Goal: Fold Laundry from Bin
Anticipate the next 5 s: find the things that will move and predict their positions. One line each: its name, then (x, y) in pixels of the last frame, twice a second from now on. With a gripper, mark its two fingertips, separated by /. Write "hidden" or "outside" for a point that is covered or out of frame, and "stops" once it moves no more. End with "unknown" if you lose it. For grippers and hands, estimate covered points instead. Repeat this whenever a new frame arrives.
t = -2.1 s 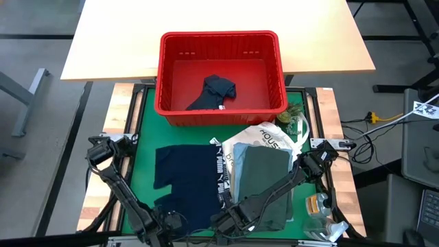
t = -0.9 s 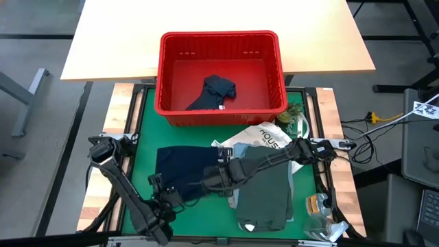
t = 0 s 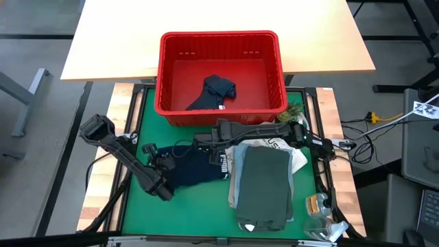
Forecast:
robot's left gripper: (160, 155)/(160, 155) (160, 153)/(160, 153) (159, 151)/(161, 156) (159, 150)/(162, 155) (174, 151)/(175, 155) (172, 150)/(172, 151) (159, 147)/(159, 147) (159, 147)/(159, 147) (163, 154)/(163, 154) (171, 184)/(171, 184) (178, 176)/(178, 176)
robot's right gripper: (217, 142)/(217, 141) (217, 143)/(217, 142) (217, 141)/(217, 140) (217, 143)/(219, 135) (219, 161)/(221, 154) (226, 167)/(228, 160) (226, 167)/(227, 160) (226, 166)/(227, 159) (219, 161)/(220, 154) (219, 175)/(220, 167) (215, 174)/(215, 167)

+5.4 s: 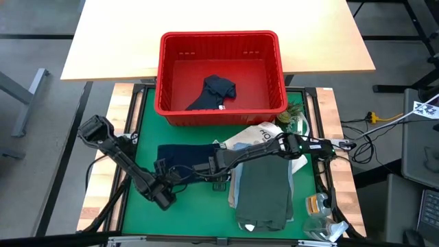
robot's left gripper: (173, 179)/(173, 179) (171, 181)/(171, 181) (173, 184)/(173, 184) (172, 184)/(172, 184) (171, 186)/(171, 186) (167, 189)/(167, 189) (164, 177)/(164, 177) (166, 172)/(166, 172) (164, 174)/(164, 174) (157, 172)/(157, 172) (166, 177)/(166, 177)
robot's right gripper: (219, 174)/(219, 167) (222, 174)/(222, 166) (217, 177)/(217, 169) (216, 180)/(216, 172) (223, 182)/(222, 175) (224, 183)/(224, 175) (221, 183)/(221, 175) (217, 176)/(216, 168) stops

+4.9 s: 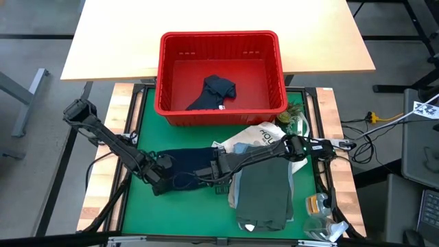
navy Puma boxer shorts: (192, 169) (192, 169) (192, 169) (192, 168) (192, 168) (190, 174) (190, 182) (202, 186) (216, 187) (233, 187) (240, 185)
robot's left gripper: (163, 176)/(163, 176) (168, 178)/(169, 182) (169, 187)/(169, 197) (172, 182)/(172, 192) (173, 183)/(173, 188) (172, 196)/(172, 196) (176, 209)/(176, 209) (194, 211)/(194, 211) (212, 206)/(212, 206) (230, 207)/(230, 207) (247, 209)/(247, 209)
robot's right gripper: (219, 175)/(219, 168) (221, 186)/(221, 179) (221, 185)/(220, 178) (222, 184)/(221, 177) (222, 180)/(222, 177) (221, 178)/(221, 178) (216, 170)/(216, 169) (224, 162)/(224, 162) (229, 156)/(229, 156) (233, 153)/(233, 153) (260, 147)/(260, 147)

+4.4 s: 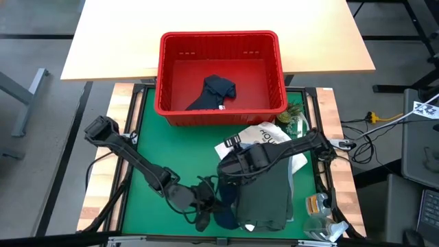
navy Puma boxer shorts: (231, 187) (239, 186) (246, 184) (254, 183) (259, 183) (261, 184) (262, 186) stops
robot's left gripper: (228, 208)/(228, 208) (243, 208)/(243, 208) (255, 212)/(255, 212) (259, 215)/(259, 215) (264, 212)/(264, 213) (266, 212)/(266, 214) (265, 212)/(265, 221) (270, 210)/(269, 219) (270, 212)/(269, 221) (269, 214)/(267, 224) (263, 210)/(261, 220)
robot's right gripper: (232, 155)/(232, 155) (256, 147)/(256, 147) (258, 146)/(258, 145) (269, 142)/(269, 141) (276, 142)/(276, 142) (277, 145)/(277, 145) (279, 149)/(278, 142) (278, 154)/(277, 145) (263, 186)/(262, 177) (284, 209)/(280, 200) (284, 211)/(280, 202)

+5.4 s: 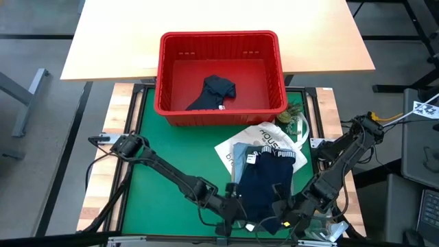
robot's left gripper: (244, 210)/(243, 219) (242, 204)/(241, 212) (240, 205)/(239, 209) (236, 209)/(236, 210) (228, 217)/(228, 217) (227, 219)/(227, 220) (231, 218)/(230, 225) (245, 213)/(245, 221) (241, 213)/(241, 221) (245, 208)/(245, 216) (257, 181)/(257, 188)
robot's right gripper: (273, 222)/(269, 212) (271, 220)/(267, 210) (271, 220)/(267, 210) (270, 222)/(267, 212) (267, 229)/(264, 219) (269, 230)/(265, 221) (272, 228)/(268, 218) (269, 222)/(265, 212) (267, 223)/(264, 213) (268, 226)/(264, 216) (273, 191)/(270, 182)

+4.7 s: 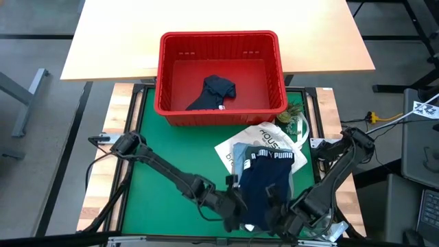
robot's left gripper: (249, 200)/(250, 208) (259, 167)/(260, 174) (259, 153)/(262, 158) (258, 158)/(260, 163) (261, 157)/(262, 159) (254, 153)/(254, 153) (251, 151)/(251, 151) (251, 147)/(253, 152) (253, 171)/(253, 176) (248, 203)/(248, 209) (242, 212)/(242, 218)
robot's right gripper: (269, 216)/(265, 207) (275, 180)/(273, 170) (270, 166)/(271, 157) (270, 161)/(270, 152) (268, 162)/(269, 153) (273, 165)/(274, 157) (275, 163)/(276, 155) (272, 180)/(272, 171) (270, 207)/(267, 197) (268, 222)/(264, 213) (270, 226)/(267, 217)

